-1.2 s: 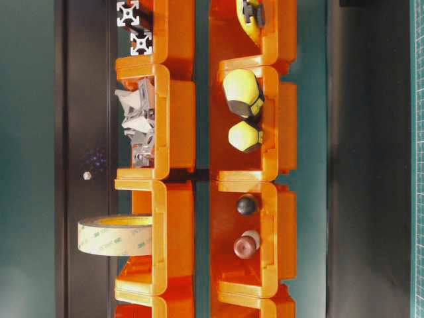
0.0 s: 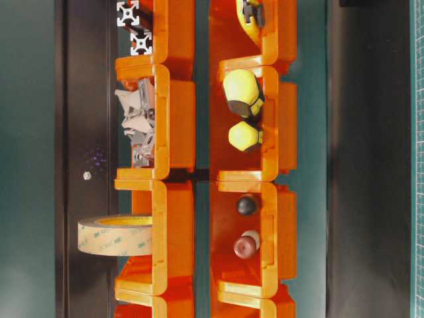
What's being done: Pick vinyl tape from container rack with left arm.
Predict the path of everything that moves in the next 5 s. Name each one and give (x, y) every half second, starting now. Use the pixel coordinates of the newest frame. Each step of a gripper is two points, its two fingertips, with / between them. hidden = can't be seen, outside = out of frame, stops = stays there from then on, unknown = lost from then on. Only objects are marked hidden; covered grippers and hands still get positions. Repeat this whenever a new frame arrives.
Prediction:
red vinyl tape roll: (138, 317) (138, 317) (138, 317) hidden hidden hidden (326, 223) hidden hidden hidden hidden
left gripper: outside outside outside outside outside outside (335, 219)/(363, 240) (353, 217)/(379, 243) (376, 215)/(399, 247) (399, 213)/(419, 251) (254, 245)/(258, 309)

